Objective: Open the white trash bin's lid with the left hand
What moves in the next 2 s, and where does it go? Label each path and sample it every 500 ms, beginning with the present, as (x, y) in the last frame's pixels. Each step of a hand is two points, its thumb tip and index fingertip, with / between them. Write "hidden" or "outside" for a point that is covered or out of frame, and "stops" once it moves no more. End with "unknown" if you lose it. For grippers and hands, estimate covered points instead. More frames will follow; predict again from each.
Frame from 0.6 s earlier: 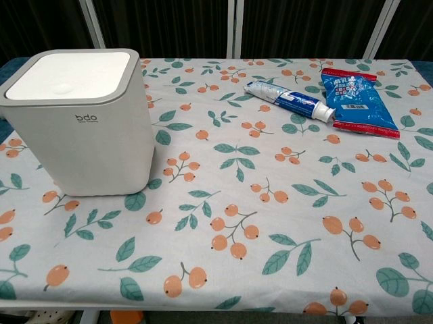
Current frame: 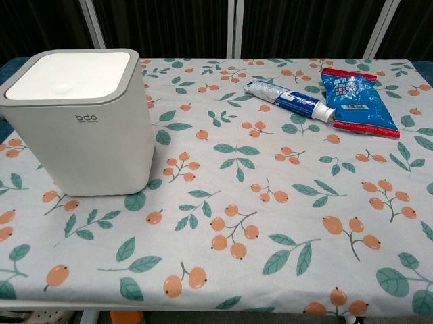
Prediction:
white trash bin lid: (70, 76) (71, 76) (70, 76) (65, 68) (77, 32)
left black robot hand: outside outside (2, 148)/(64, 80) (1, 100)/(48, 76) outside

